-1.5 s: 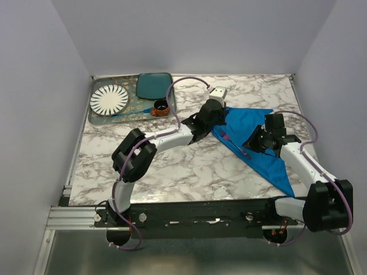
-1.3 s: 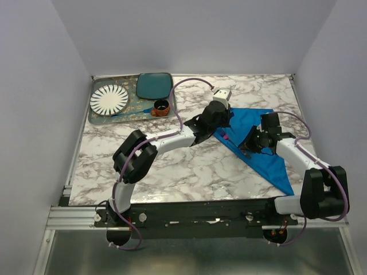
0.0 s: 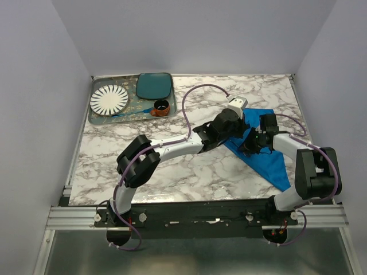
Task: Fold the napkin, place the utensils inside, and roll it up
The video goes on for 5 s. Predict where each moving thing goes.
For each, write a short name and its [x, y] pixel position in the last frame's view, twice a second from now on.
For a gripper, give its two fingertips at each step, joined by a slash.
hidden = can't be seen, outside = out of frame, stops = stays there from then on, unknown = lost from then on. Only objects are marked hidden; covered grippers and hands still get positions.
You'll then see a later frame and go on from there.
robot's left gripper: [247, 127]/[247, 127] [250, 135]/[250, 135] [252, 140]/[252, 140] [253, 146]/[253, 146] [250, 149]/[250, 149] [245, 146]/[259, 149] [219, 127]/[228, 128] [218, 132]/[227, 134] [211, 126]/[219, 127] [208, 124]/[216, 124] [208, 123]/[216, 123]
robot's right gripper: [239, 149]/[240, 149] [273, 136]/[275, 137] [276, 137]/[279, 139] [271, 140]/[274, 142] [269, 140]/[272, 141] [268, 141]/[274, 145] [271, 163]/[275, 171] [282, 180]/[284, 187] [281, 184]/[282, 189] [280, 183]/[281, 190] [283, 184]/[283, 184]

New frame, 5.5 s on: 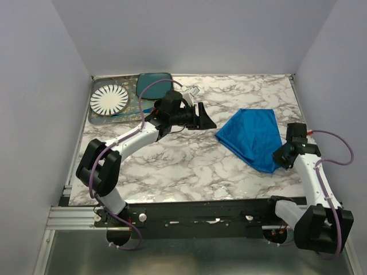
robot's left gripper: [208, 126]/[216, 126] [208, 128]/[216, 128] [207, 129]/[215, 129] [207, 129]/[215, 129] [207, 129]/[215, 129] [204, 130]/[214, 130] [230, 129]/[234, 129] [229, 133]/[231, 133] [223, 135]/[224, 135] [225, 128]/[229, 129] [234, 130]/[235, 131]
robot's right gripper: [276, 161]/[276, 161] [260, 145]/[260, 145] [254, 137]/[254, 137] [245, 134]/[245, 134] [238, 134]/[238, 134] [224, 130]/[235, 130] [243, 142]/[250, 145] [267, 141]/[272, 146] [273, 137]/[276, 139] [270, 137]/[274, 139] [268, 132]/[272, 135]

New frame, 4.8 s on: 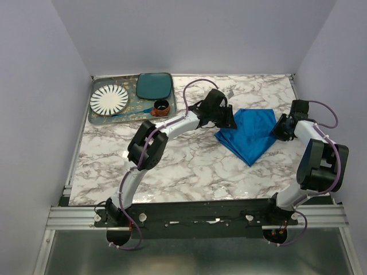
blue cloth napkin: [249, 134] [249, 134] [249, 134] [249, 134] [249, 134] [249, 134] [249, 134] [249, 134] [248, 134] [238, 137] [224, 139]
robot's left gripper: [235, 127]/[236, 127] [229, 134]/[230, 134] [224, 137]/[225, 137] [206, 122]/[211, 121] [191, 129]/[195, 128] [193, 128]/[196, 127] [194, 128]/[196, 127] [194, 128]/[197, 127] [192, 132]/[196, 130] [190, 138]/[195, 136] [188, 142]/[196, 139]
robot's right gripper: [271, 134]/[274, 137] [244, 133]/[249, 135] [237, 138]/[245, 137] [231, 148]/[238, 145] [231, 154]/[236, 150] [230, 152]/[236, 147] [228, 151]/[234, 147] [227, 147]/[231, 144] [229, 145]/[229, 145] [219, 146]/[219, 146] [202, 146]/[202, 146]

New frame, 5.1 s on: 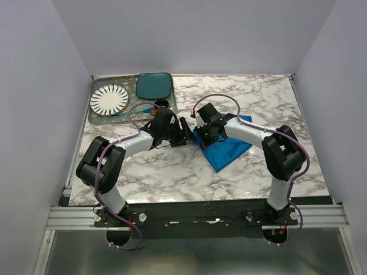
robot's left gripper: [187, 143]/[197, 139] [188, 146]/[198, 140] [190, 141]/[197, 137] [191, 139]/[192, 139] [192, 139]/[192, 139] [192, 139]/[192, 139] [192, 138]/[192, 138] [191, 135]/[194, 134] [185, 132]/[196, 129] [189, 142]/[200, 140] [195, 141]/[203, 140]
robot's right gripper: [201, 147]/[201, 147] [199, 148]/[199, 148] [199, 149]/[199, 149] [198, 151]/[202, 149] [202, 160]/[208, 155] [202, 159]/[205, 155] [203, 157]/[203, 157] [203, 154]/[203, 154] [203, 153]/[203, 153] [207, 155]/[207, 155] [207, 155]/[207, 155]

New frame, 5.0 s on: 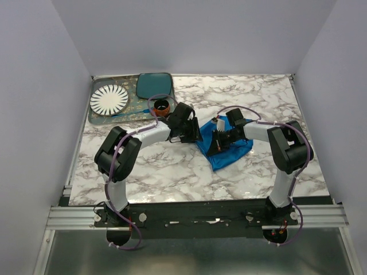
robot's left gripper: [195, 141]/[202, 140] [200, 140]/[201, 140] [201, 141]/[201, 141] [202, 139]/[202, 139] [202, 139]/[202, 139] [202, 139]/[202, 139] [202, 139]/[202, 139] [201, 138]/[204, 137] [198, 139]/[201, 138] [203, 145]/[204, 145] [208, 142]/[208, 142]
robot's right gripper: [207, 155]/[207, 155] [207, 155]/[207, 155] [208, 155]/[208, 155] [210, 148]/[214, 147] [208, 162]/[214, 158] [214, 162]/[219, 160] [217, 161]/[217, 161] stops

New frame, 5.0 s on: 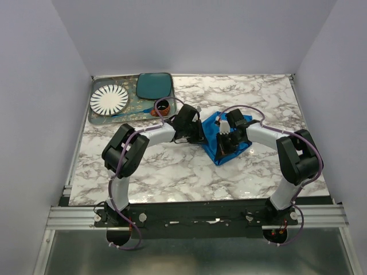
robot's left gripper: [207, 142]/[208, 142] [207, 143]/[208, 143] [193, 136]/[203, 134] [193, 137]/[197, 136] [198, 134]/[198, 134] [198, 133]/[201, 133] [201, 133]/[203, 132] [204, 133]/[205, 132] stops
robot's right gripper: [216, 158]/[216, 158] [216, 158]/[216, 158] [216, 158]/[216, 158] [216, 158]/[216, 158] [216, 158]/[216, 158] [216, 158]/[216, 158] [216, 158]/[216, 158] [216, 158]/[216, 158] [221, 147]/[225, 146] [210, 149]/[214, 145] [211, 153]/[214, 148]

